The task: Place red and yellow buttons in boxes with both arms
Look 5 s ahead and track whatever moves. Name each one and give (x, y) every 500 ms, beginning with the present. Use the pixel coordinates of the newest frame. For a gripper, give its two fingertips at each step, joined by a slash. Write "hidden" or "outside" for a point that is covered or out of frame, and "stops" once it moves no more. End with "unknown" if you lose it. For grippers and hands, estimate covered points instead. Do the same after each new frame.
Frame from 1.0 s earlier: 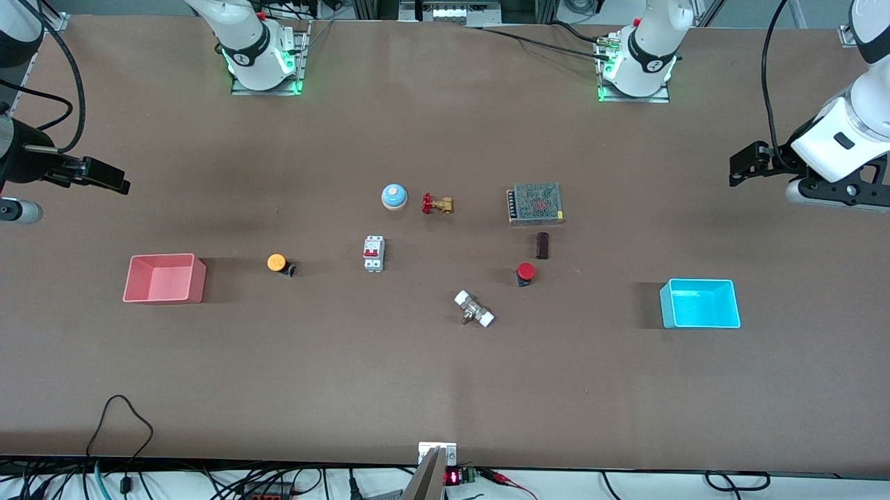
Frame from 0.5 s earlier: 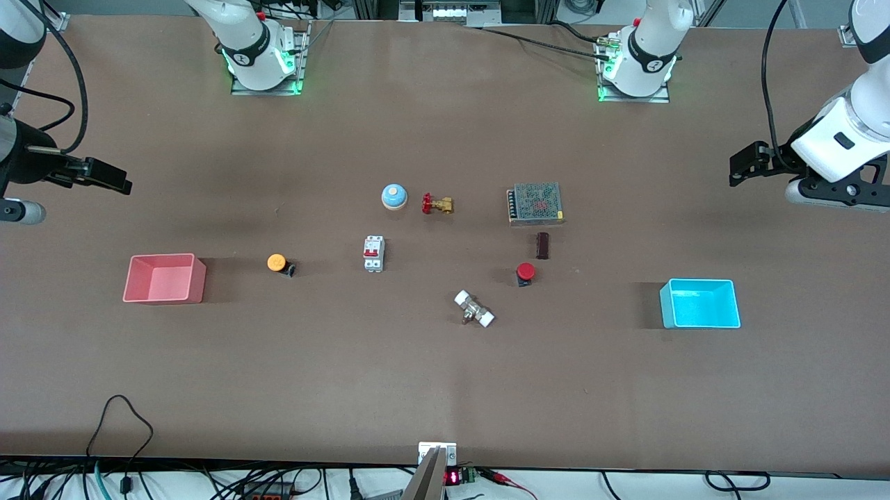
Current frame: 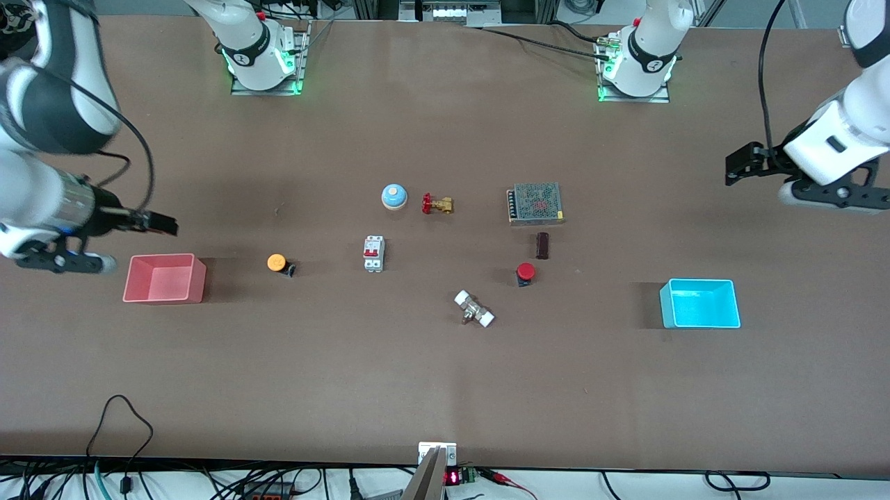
yellow button: (281, 265) (281, 265) (281, 265) (281, 265) (281, 265) (281, 265) (281, 265) (281, 265) (280, 265) (274, 265) (189, 256)
red button: (524, 274) (524, 274) (524, 274) hidden hidden hidden hidden hidden (694, 297) stops
robot's left gripper: (727, 181)/(781, 187) (642, 214)/(689, 217) (548, 281)/(591, 277) (512, 286)/(551, 282) (504, 281)/(540, 278) (507, 277)/(526, 276) (536, 284)/(551, 282) (625, 305)/(642, 304) (688, 301)/(704, 300) (685, 300)/(700, 298) (679, 302)/(694, 300)
robot's right gripper: (128, 226)/(174, 230) (202, 246)/(241, 256) (224, 255)/(260, 265) (240, 256)/(276, 264) (248, 264)/(284, 271) (256, 266)/(291, 273) (260, 265)/(294, 272) (266, 265)/(297, 271) (274, 267)/(290, 270) (272, 270)/(287, 272) (186, 265)/(205, 265)

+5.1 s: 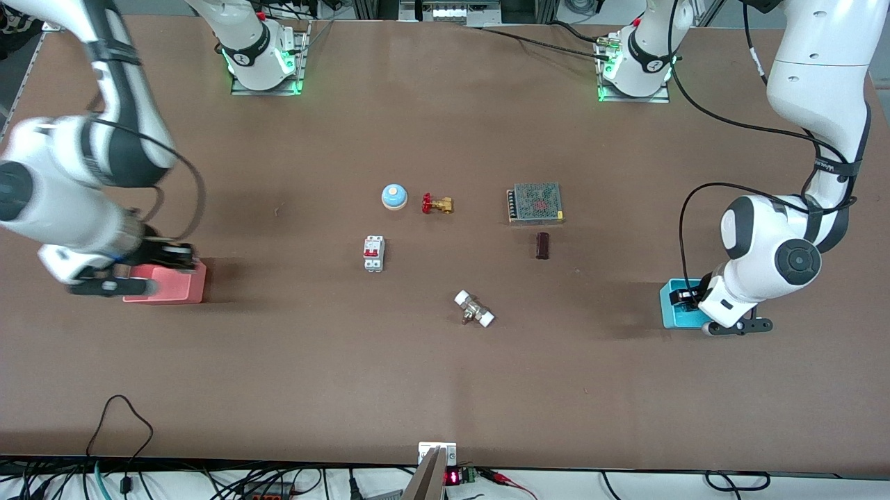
yellow button: (175, 254) (146, 262) (156, 272) (156, 272) (161, 275) stops
robot's left gripper: (680, 302)/(695, 301) (686, 302)/(701, 300) (680, 304)/(717, 301) (705, 287)/(748, 284) (709, 251)/(759, 253) (732, 221)/(789, 222) (732, 196)/(786, 195) (727, 192)/(780, 191) stops
robot's right gripper: (168, 264)/(187, 264) (129, 269)/(148, 268) (153, 279)/(170, 278) (152, 278)/(169, 277) (157, 279)/(173, 279) (148, 280)/(179, 279) (130, 282)/(168, 281) (70, 249)/(119, 246) (70, 215)/(125, 212) (89, 212)/(143, 208) (82, 194)/(137, 190)

